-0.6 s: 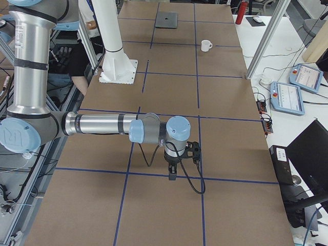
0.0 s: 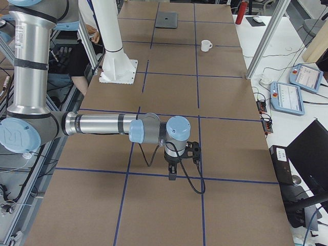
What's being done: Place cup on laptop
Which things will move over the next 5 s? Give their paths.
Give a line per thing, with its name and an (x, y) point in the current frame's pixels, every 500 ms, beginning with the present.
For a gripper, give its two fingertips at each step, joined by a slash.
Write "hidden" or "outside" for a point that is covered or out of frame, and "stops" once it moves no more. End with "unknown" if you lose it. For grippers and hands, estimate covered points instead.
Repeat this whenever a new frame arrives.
white cup: (206, 46) (206, 46) (206, 46) (206, 46) (206, 46) (206, 46) (206, 46) (205, 38) (203, 28) (202, 19) (193, 15)
right gripper: outside outside outside (205, 22)/(205, 20) (212, 36)/(212, 34) (213, 44)/(213, 43) (211, 49)/(211, 47) (210, 41)/(210, 39) (208, 31)/(208, 30) (207, 22)/(207, 21) (198, 18)/(198, 17)

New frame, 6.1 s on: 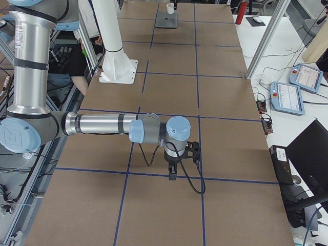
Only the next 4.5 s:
white cup: (171, 8) (169, 11) (168, 14) stops
right gripper: (175, 10)/(175, 9) (173, 13)/(173, 12) (172, 16)/(172, 15) (172, 15)/(172, 14) (173, 14)/(173, 12) outside outside outside outside outside

